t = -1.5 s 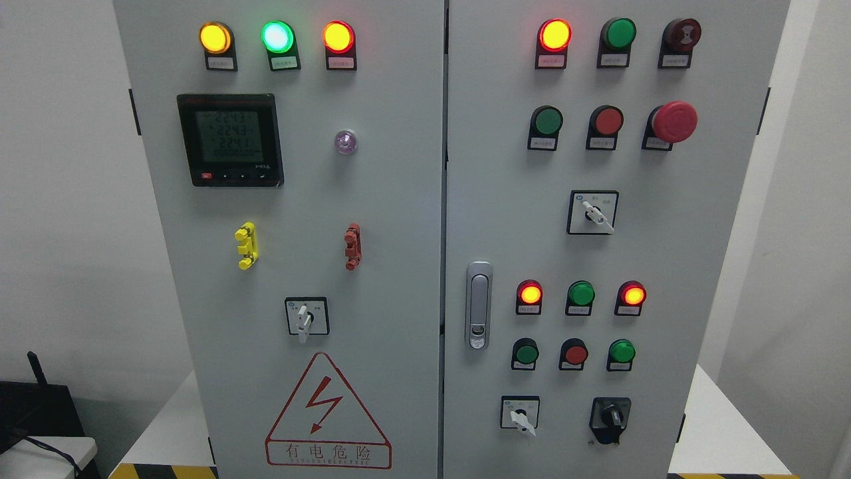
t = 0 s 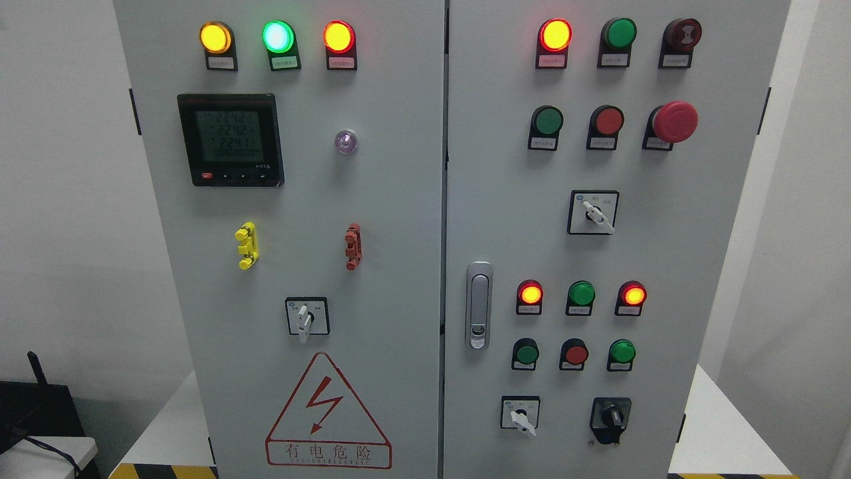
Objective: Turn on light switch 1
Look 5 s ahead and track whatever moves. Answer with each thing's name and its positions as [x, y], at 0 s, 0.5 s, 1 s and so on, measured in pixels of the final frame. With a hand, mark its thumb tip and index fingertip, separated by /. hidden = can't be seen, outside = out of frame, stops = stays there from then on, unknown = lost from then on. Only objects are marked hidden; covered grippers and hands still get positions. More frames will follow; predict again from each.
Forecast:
grey robot hand: outside outside outside outside outside [201, 447]/[181, 442] [237, 424]/[215, 423] [273, 400]/[249, 403] [305, 376]/[278, 383] [308, 354]/[281, 363] [307, 337]/[281, 349]

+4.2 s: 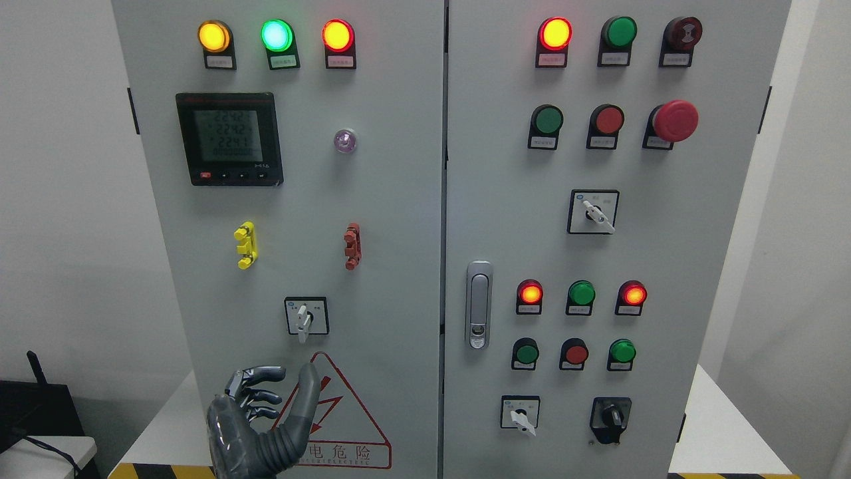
grey robot hand: [310, 365]/[282, 373] [307, 346]/[281, 356] [308, 335]/[282, 346] [311, 328]/[285, 341] [315, 322]/[290, 337] stops

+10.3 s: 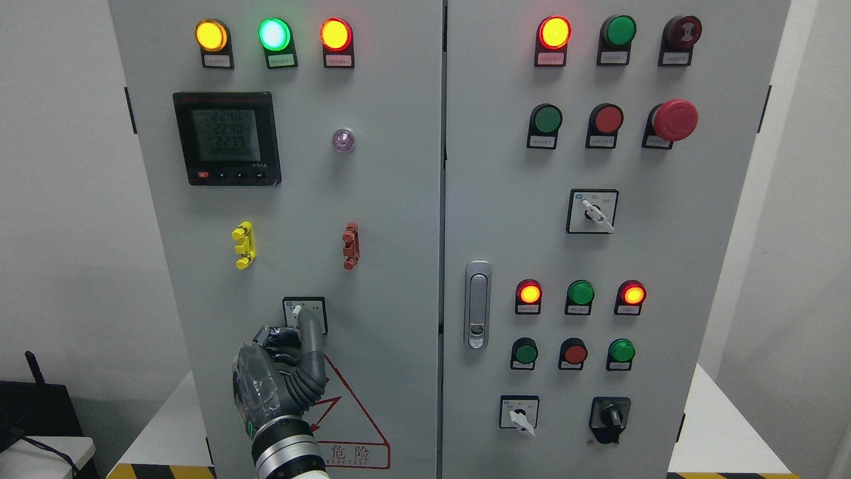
grey robot hand: [306, 311]/[296, 335] [300, 309]/[295, 335] [295, 309]/[295, 335] [296, 307]/[296, 335] [307, 303]/[295, 335] [305, 307]/[295, 341] [287, 351]/[276, 373] [277, 378]/[263, 394] outside outside outside

